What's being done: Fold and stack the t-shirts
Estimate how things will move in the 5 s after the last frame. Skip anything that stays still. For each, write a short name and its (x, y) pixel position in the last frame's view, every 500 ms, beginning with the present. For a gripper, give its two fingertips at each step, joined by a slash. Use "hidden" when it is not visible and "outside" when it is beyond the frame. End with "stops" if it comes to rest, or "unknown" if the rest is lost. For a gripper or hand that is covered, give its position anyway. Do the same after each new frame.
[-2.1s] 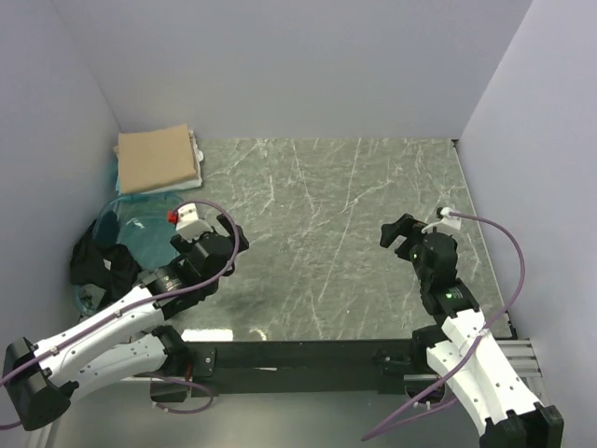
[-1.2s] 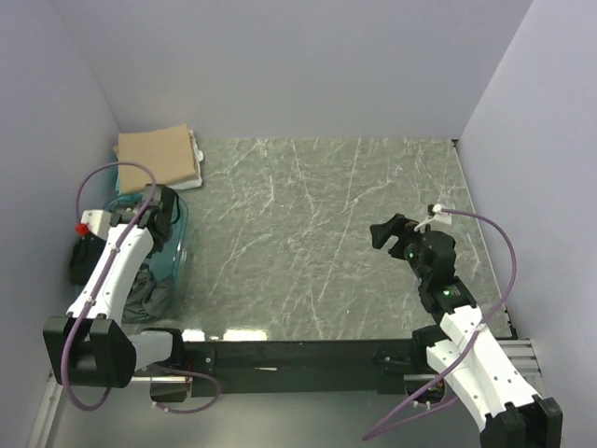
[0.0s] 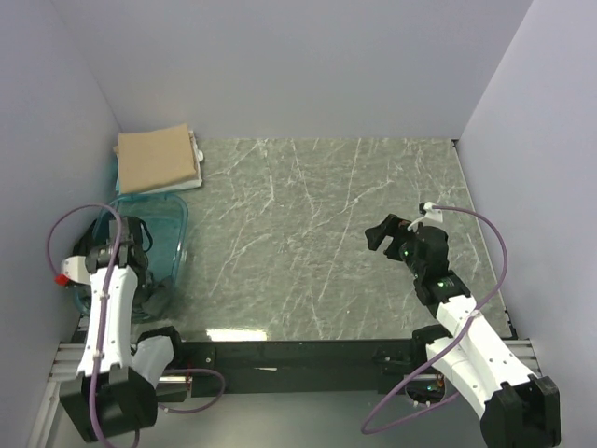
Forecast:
dark grey t-shirt: (131, 294) (131, 294) (131, 294) (131, 293) (134, 279) (138, 246) (141, 180) (177, 173) (287, 187) (298, 220) (288, 223)
robot's left gripper: (131, 282)/(131, 282) (125, 297)/(124, 270) (133, 308)/(133, 285) (134, 297)/(134, 297) (121, 282)/(121, 282) (117, 196)/(117, 196) (90, 91)/(90, 91) (165, 50)/(165, 50) (295, 93)/(295, 93) (247, 196)/(255, 192) (215, 238)/(243, 221)
robot's right gripper: (367, 230)/(393, 237) (368, 230)/(393, 238) (369, 230)/(394, 238) (371, 229)/(397, 237) (371, 229)/(397, 238) (372, 230)/(398, 239) (374, 229)/(400, 238) (376, 229)/(403, 239) (383, 229)/(410, 240) (382, 230)/(409, 242) (373, 224)/(399, 234)

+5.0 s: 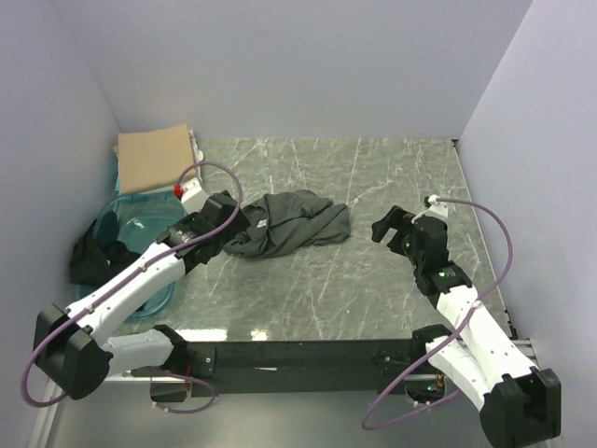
dark grey t-shirt: (288, 223) (288, 223) (288, 223) (288, 223) (295, 217) (303, 218) (301, 231) (297, 218) (305, 209) (316, 219) (310, 231)
robot's left gripper: (213, 236)/(241, 218) (233, 252)/(256, 242) (248, 244)/(248, 244) (241, 236)/(241, 236) (232, 213)/(232, 213) (203, 177)/(203, 177) (215, 176)/(215, 176) (231, 156)/(231, 156) (215, 139)/(215, 139) (182, 151)/(182, 151) (216, 159)/(237, 144)
robot's right gripper: (374, 224)/(401, 235) (355, 227)/(379, 236) (339, 229)/(362, 234) (335, 231)/(346, 232) (347, 210)/(347, 210) (393, 178)/(393, 178) (380, 181)/(380, 181) (361, 160)/(361, 160) (399, 137)/(399, 137) (446, 161)/(446, 161) (369, 148)/(392, 152)

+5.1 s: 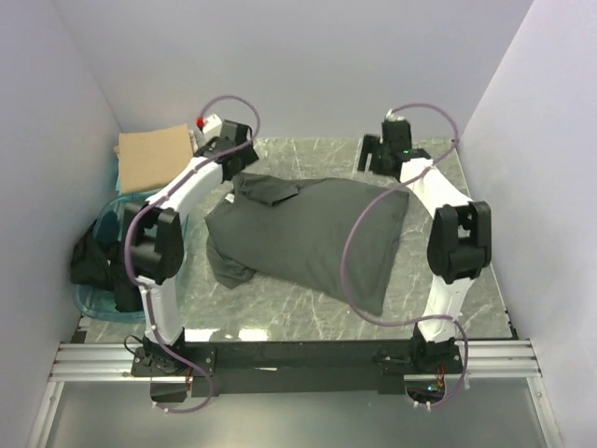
dark grey t-shirt: (307, 235) (307, 233) (307, 230) (307, 230) (307, 230) (307, 230) (307, 229) (307, 222) (304, 203) (307, 200) (314, 223)
robot's left gripper: (222, 174)/(247, 159) (221, 201)/(249, 185) (210, 273)/(237, 256) (212, 293)/(232, 277) (226, 271)/(226, 271) (222, 274)/(222, 274) (220, 270)/(220, 270) (211, 256)/(211, 256) (196, 184)/(196, 184) (152, 120)/(152, 120) (139, 124)/(139, 124)
robot's right gripper: (361, 166)/(386, 170) (379, 171)/(407, 183) (371, 220)/(396, 231) (368, 227)/(393, 237) (366, 253)/(390, 261) (360, 287)/(384, 294) (366, 299)/(381, 304) (376, 287)/(376, 287) (406, 207)/(406, 207) (498, 168)/(498, 168) (503, 179)/(503, 179)

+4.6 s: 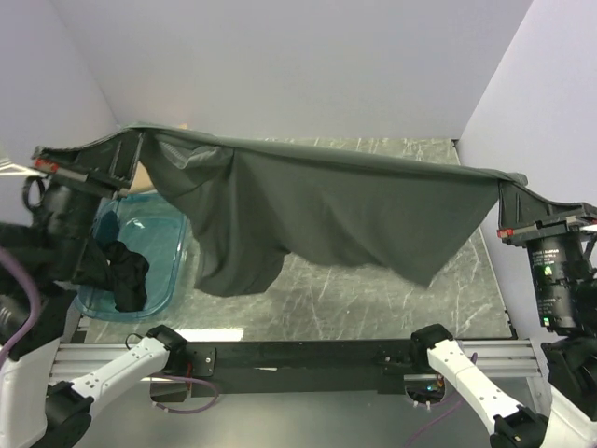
dark grey t-shirt: (312, 206) (314, 229) (297, 246) (289, 253) (289, 253) (291, 251) (295, 244) (299, 237) (304, 230) stops
robot's left gripper: (140, 121)/(140, 121) (161, 108)/(161, 108) (242, 160)/(270, 156) (232, 151)/(262, 143) (226, 195)/(254, 186) (241, 195)/(267, 188) (247, 190)/(273, 184) (256, 179)/(281, 173) (267, 167)/(292, 160) (265, 150)/(295, 145) (229, 285)/(259, 274)
robot's right gripper: (504, 172)/(504, 172) (486, 171)/(486, 171) (387, 185)/(406, 194) (381, 173)/(404, 183) (362, 204)/(386, 211) (362, 206)/(385, 211) (371, 200)/(393, 203) (380, 188)/(401, 191) (390, 172)/(411, 175) (390, 150)/(415, 156) (363, 242)/(388, 249)

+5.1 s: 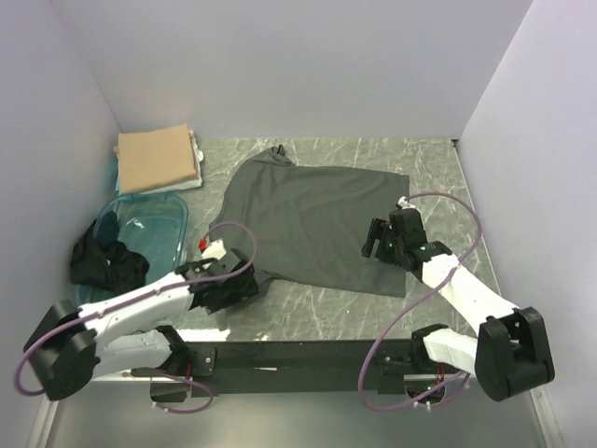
robot's left gripper: (224, 303)/(254, 291) (238, 303)/(240, 302) (249, 271)/(249, 271) (247, 255)/(247, 255) (258, 241)/(258, 241) (236, 278)/(236, 278) (241, 277)/(241, 277) (249, 236)/(271, 227) (215, 243)/(242, 226) (208, 251)/(233, 232) (207, 250)/(232, 231)
robot's right gripper: (363, 249)/(388, 256) (361, 249)/(386, 256) (359, 253)/(384, 259) (350, 260)/(375, 262) (336, 266)/(361, 263) (338, 269)/(364, 266) (335, 276)/(359, 270) (290, 276)/(312, 265) (255, 274)/(273, 262) (256, 265)/(257, 265) (266, 289)/(266, 289)

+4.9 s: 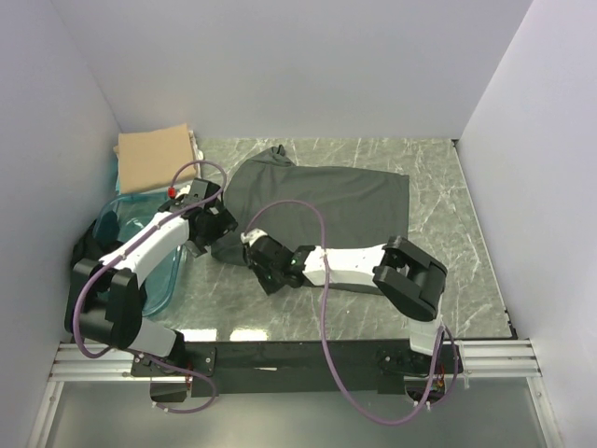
robot's left gripper: (207, 250)/(232, 230) (206, 253)/(231, 233) (205, 252)/(230, 233) (206, 254)/(231, 234) (215, 250)/(240, 231) (229, 241)/(253, 225) (228, 243)/(253, 227) (224, 247)/(249, 232) stops
robot's right gripper: (265, 285)/(265, 285) (249, 265)/(256, 260) (257, 266)/(258, 266) (266, 280)/(266, 280) (270, 290)/(271, 290) (274, 290)/(275, 290) (290, 310)/(291, 310) (290, 312)/(299, 305) (253, 284)/(261, 276) (261, 281)/(261, 281) (245, 308)/(245, 308)

